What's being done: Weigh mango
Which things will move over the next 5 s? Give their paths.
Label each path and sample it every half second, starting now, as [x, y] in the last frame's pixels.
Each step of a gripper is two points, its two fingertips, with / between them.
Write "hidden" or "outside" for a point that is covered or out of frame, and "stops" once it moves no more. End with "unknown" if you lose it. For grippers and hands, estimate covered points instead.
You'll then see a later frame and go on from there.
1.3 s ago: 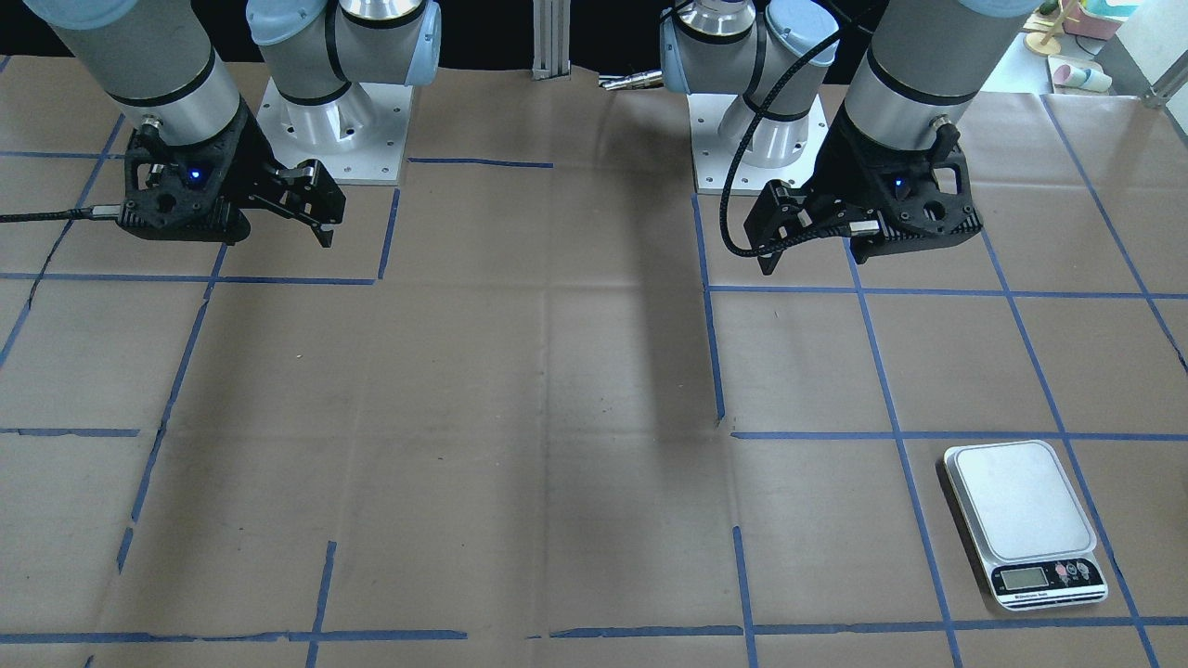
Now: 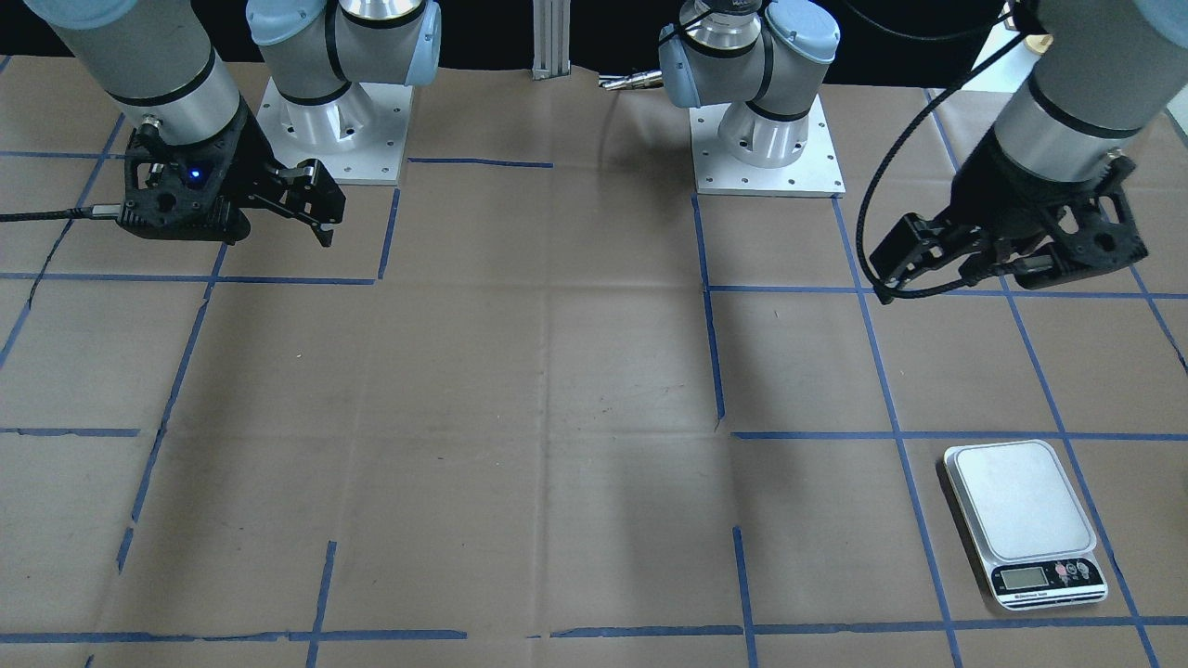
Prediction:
robot's left gripper: [961, 282]/[884, 298] [1156, 325]/[1079, 337] outside outside outside outside outside outside outside/[1178, 481] [1066, 467]/[1026, 474] [1051, 473]/[1007, 480]

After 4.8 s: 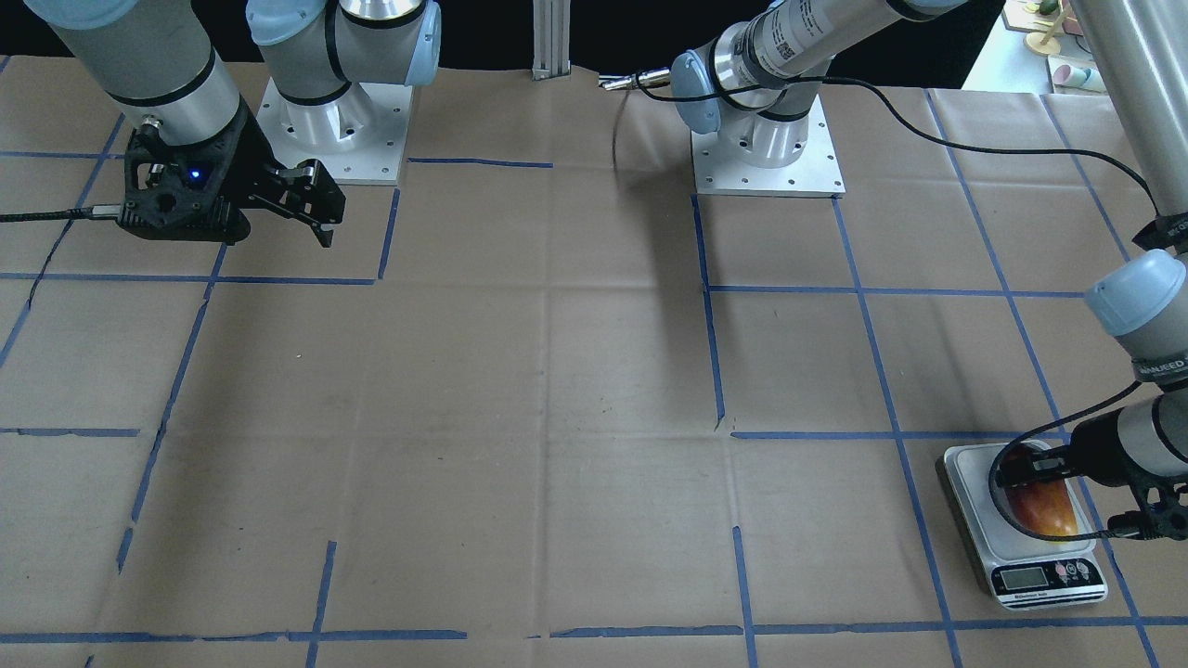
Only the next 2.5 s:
robot's left gripper: [1038, 473]/[998, 480] [1105, 456]/[1039, 467] [1075, 377]/[1001, 395] [917, 298]/[839, 317] [821, 272]/[739, 284] [829, 275]/[746, 279]

